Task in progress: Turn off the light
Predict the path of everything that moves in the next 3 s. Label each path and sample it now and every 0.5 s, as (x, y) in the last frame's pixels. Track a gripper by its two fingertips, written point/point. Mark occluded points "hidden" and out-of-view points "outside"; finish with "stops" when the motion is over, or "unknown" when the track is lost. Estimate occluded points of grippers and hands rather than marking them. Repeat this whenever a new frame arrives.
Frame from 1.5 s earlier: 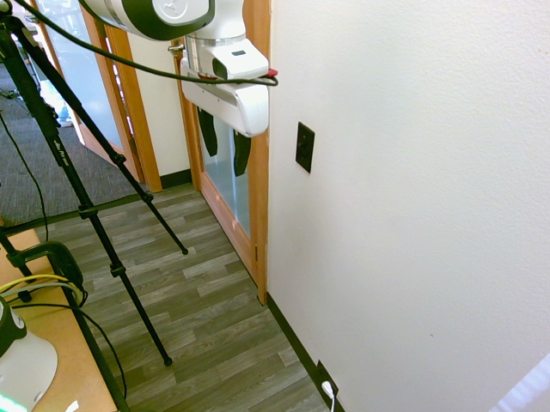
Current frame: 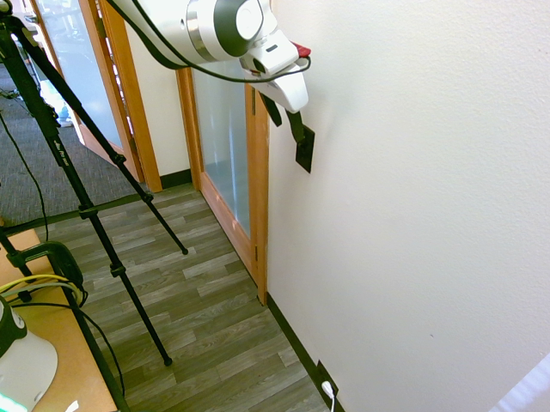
gripper: (299, 136)/(281, 124) (304, 142)/(286, 130) (307, 142)/(290, 130) (303, 140)/(293, 133) (300, 140)/(299, 139) stops

